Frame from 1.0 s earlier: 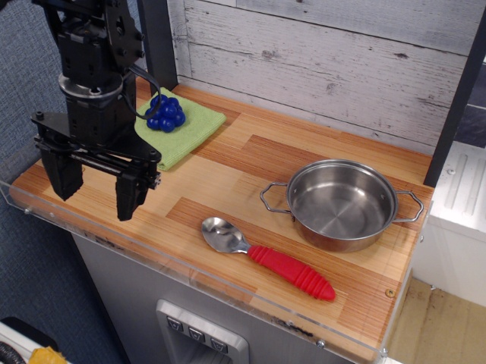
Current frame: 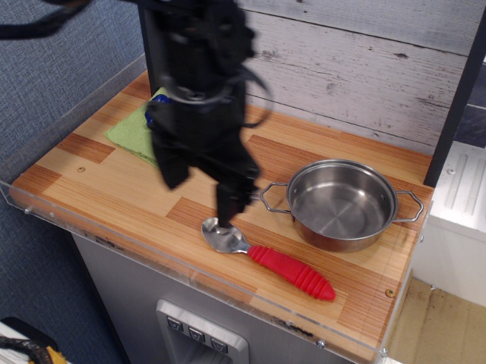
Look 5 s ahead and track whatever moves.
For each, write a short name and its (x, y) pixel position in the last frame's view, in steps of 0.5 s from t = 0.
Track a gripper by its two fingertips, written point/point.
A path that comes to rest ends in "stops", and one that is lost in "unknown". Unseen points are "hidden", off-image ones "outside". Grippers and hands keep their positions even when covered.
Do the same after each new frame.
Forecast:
silver two-handled pot: (342, 205) (342, 205) (342, 205) (342, 205) (335, 196) (316, 191) (297, 186) (261, 163) (246, 143) (253, 138) (260, 133)
black robot gripper: (173, 187)/(226, 225) (281, 195)/(321, 244) (327, 206)/(356, 257) (326, 218)/(352, 265) (330, 225)/(342, 254) (325, 224)/(333, 243) (310, 213)/(316, 231) (275, 188)/(281, 206) (255, 163)/(261, 180) (262, 158)/(268, 175) (270, 154)/(276, 170)

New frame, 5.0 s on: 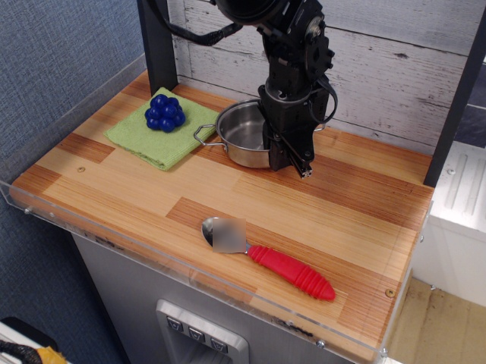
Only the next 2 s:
black robot gripper: (270, 154)/(276, 170) (260, 152)/(276, 173) (245, 133)/(275, 169) (199, 149)/(235, 183) (152, 165)/(195, 197)

